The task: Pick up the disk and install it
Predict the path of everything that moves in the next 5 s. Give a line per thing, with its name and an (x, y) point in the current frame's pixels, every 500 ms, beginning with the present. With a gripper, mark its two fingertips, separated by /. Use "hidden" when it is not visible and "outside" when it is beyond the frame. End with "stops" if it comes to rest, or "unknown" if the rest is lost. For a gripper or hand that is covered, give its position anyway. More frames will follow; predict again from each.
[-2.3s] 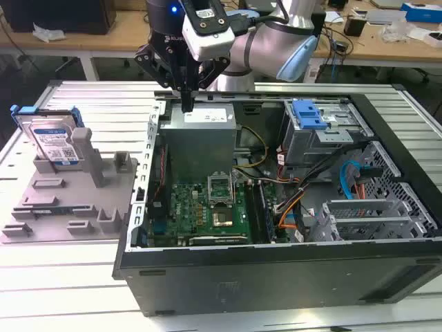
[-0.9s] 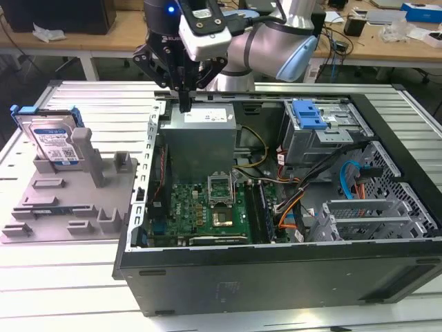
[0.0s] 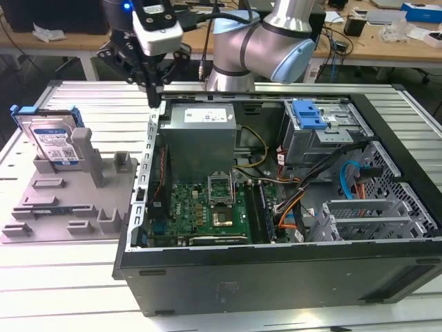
gripper: (154, 108)/(153, 108) (142, 106)/(142, 106) (129, 104)/(128, 104) (115, 102)/(115, 102) (102, 99)/(102, 99) (88, 96)/(88, 96) (74, 94)/(74, 94) (62, 92)/(61, 92) (57, 91)/(57, 91) stops

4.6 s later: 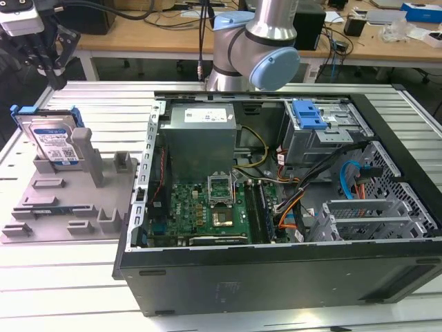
gripper: (57, 91)/(57, 91) (57, 91)/(57, 91) (57, 91)/(57, 91) (56, 92)/(56, 92) (53, 92)/(53, 92) (51, 92)/(51, 92) (51, 92)/(50, 92) (59, 90)/(41, 93) (61, 89)/(37, 94) stops

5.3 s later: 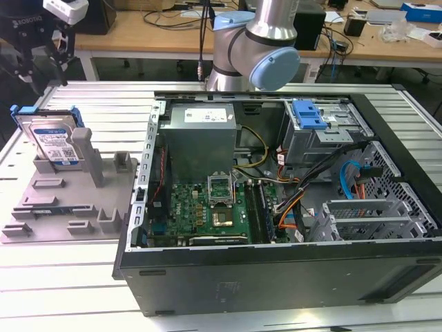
gripper: (59, 88)/(37, 97) (58, 88)/(38, 98) (59, 89)/(40, 99) (60, 89)/(43, 100) (59, 89)/(44, 101) (58, 90)/(46, 102) (58, 90)/(48, 102) (58, 90)/(48, 102) (55, 89)/(45, 101) stops

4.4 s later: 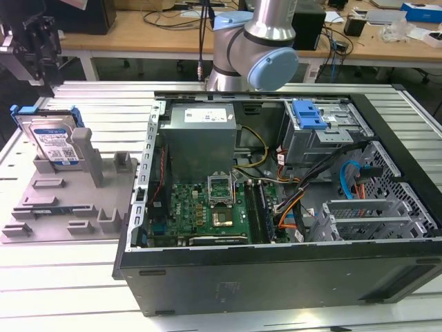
gripper: (54, 88)/(45, 100) (52, 89)/(44, 101) (45, 90)/(36, 102) (35, 91)/(26, 103) (32, 93)/(22, 105) (31, 96)/(21, 109) (29, 100)/(20, 112) (30, 102)/(21, 115) stops

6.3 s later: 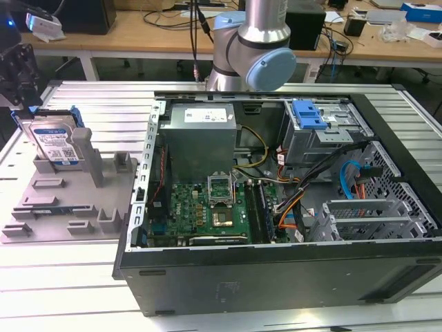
gripper: (34, 110)/(26, 123) (35, 112)/(27, 124) (36, 113)/(28, 126) (37, 115)/(29, 128) (38, 117)/(30, 130) (39, 119)/(31, 132) stops

